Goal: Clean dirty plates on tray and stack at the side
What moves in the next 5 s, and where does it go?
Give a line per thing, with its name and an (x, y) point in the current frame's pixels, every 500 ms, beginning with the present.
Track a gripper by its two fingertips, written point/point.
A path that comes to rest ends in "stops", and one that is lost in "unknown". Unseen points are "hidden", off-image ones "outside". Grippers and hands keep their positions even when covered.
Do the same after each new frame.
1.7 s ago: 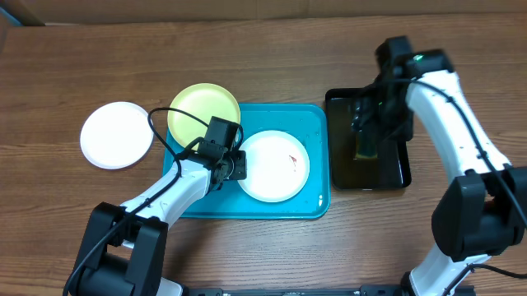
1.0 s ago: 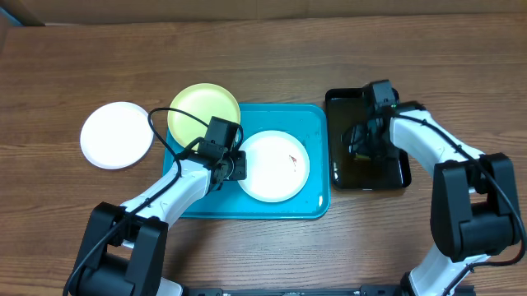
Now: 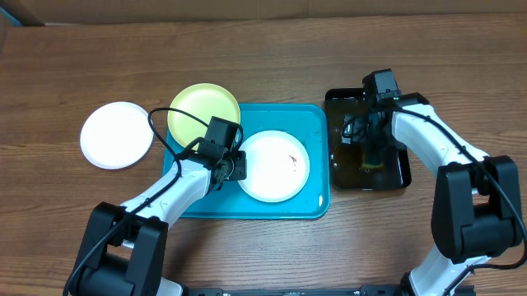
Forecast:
green and yellow sponge: (372, 154) (372, 153) (372, 152) (369, 151) (368, 153) (368, 152) (376, 143) (376, 144) stops
robot's right gripper: (349, 137)/(386, 142) (361, 141)/(371, 143) (357, 136)/(373, 139) (368, 154)/(372, 154) (357, 147)/(378, 151) (367, 154)/(367, 154) (375, 137)/(375, 137) (374, 138)/(374, 138) stops

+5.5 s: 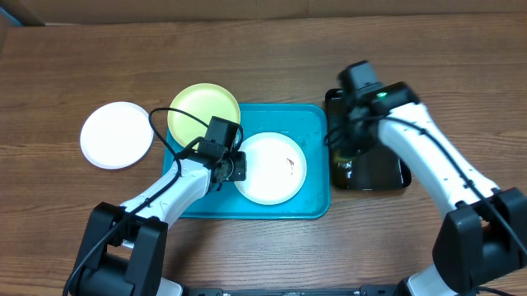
white plate with stain: (270, 168) (270, 168) (270, 168) (268, 169) (269, 169) (269, 169) (269, 169) (267, 169) (261, 171) (250, 154) (265, 117)
green and yellow sponge: (344, 150) (304, 164) (298, 170) (293, 170) (284, 164) (324, 151) (357, 154) (360, 164) stops
robot's left gripper: (232, 167)/(233, 167) (232, 167)/(233, 167) (233, 167)/(233, 167) (231, 167)/(231, 167) (232, 167)/(232, 167) (232, 167)/(232, 167) (232, 167)/(232, 167) (231, 167)/(233, 167) (231, 170)/(231, 170) (216, 148)/(216, 148) (237, 119)/(238, 119)
robot's right gripper: (340, 144)/(340, 144) (302, 155)/(302, 155) (297, 162)/(298, 162) (286, 169)/(286, 169) (272, 182)/(272, 182) (328, 145)/(328, 145) (356, 154)/(356, 154) (350, 159)/(368, 162) (350, 137)/(381, 144) (378, 96)/(414, 113) (378, 96)/(414, 113)

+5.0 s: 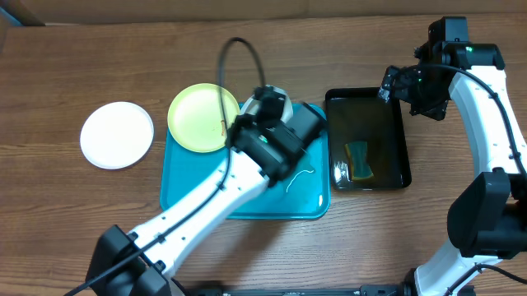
white plate with stain: (265, 117) (282, 115) (287, 116) (294, 133) (246, 127) (184, 115) (122, 103) (112, 116) (116, 135) stops
robot's left gripper: (237, 119)/(238, 119) (262, 113)/(262, 113) (263, 113)/(263, 113) (262, 131)/(262, 131) (185, 104)/(185, 104) (115, 105)/(115, 105) (72, 123)/(72, 123) (80, 140)/(80, 140) (79, 149)/(107, 127) (156, 118)/(181, 108) (162, 119)/(185, 112)

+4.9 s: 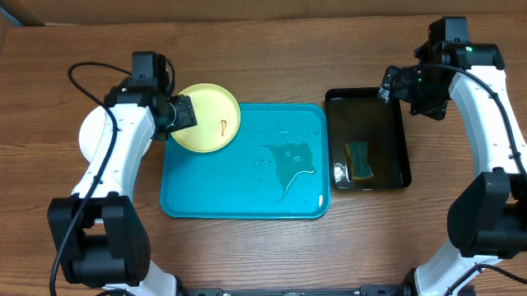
green and yellow sponge: (359, 160) (359, 160) (365, 160) (380, 160) stops
yellow-green plate: (203, 118) (203, 118) (209, 120) (222, 127) (222, 127) (222, 127) (222, 127) (222, 127) (222, 126) (219, 125) (217, 123)
teal tray: (245, 161) (245, 161) (252, 163) (268, 167) (268, 167) (268, 167) (268, 167) (268, 167) (267, 167) (261, 169) (255, 171)
black water tub: (367, 138) (367, 138) (373, 138) (387, 137) stops
robot's left gripper: (164, 124)/(189, 116) (159, 115)/(181, 111) (172, 134)/(192, 130) (186, 152)/(204, 148) (179, 156)/(196, 151) (184, 179)/(193, 176) (188, 178)/(190, 177) (186, 176)/(187, 176) (187, 177)/(187, 177) (179, 179)/(179, 179) (182, 180)/(182, 180)

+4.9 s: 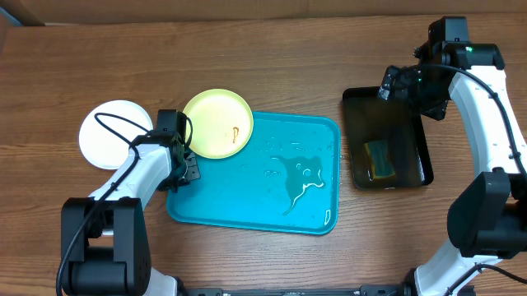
teal tray: (255, 171) (255, 171) (255, 171) (255, 171) (255, 171) (258, 169) (263, 166) stops
robot's left gripper: (180, 180)/(180, 180) (185, 183)/(186, 183) (179, 177)/(186, 175) (163, 171)/(182, 166) (168, 169)/(180, 166) (176, 169)/(177, 169) (180, 169)/(180, 168) stops
robot's right gripper: (378, 96)/(414, 112) (378, 96)/(414, 112) (378, 96)/(414, 112) (378, 96)/(414, 112) (378, 96)/(414, 112) (378, 96)/(414, 112) (378, 96)/(414, 112) (378, 95)/(414, 111) (370, 130)/(377, 135) (349, 138)/(367, 142) (351, 162)/(366, 166)

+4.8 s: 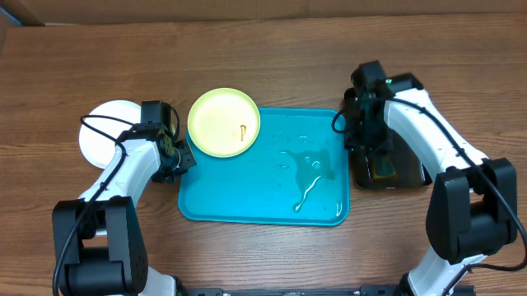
robot's right gripper: (350, 151)/(367, 154) (354, 168)/(356, 168) (347, 170)/(350, 171) (347, 171)/(349, 172) (345, 171)/(350, 172) (345, 171)/(351, 173) (348, 174)/(350, 174) (349, 180)/(351, 181) (352, 187)/(356, 188) (354, 191)/(358, 192) (351, 195)/(355, 196)

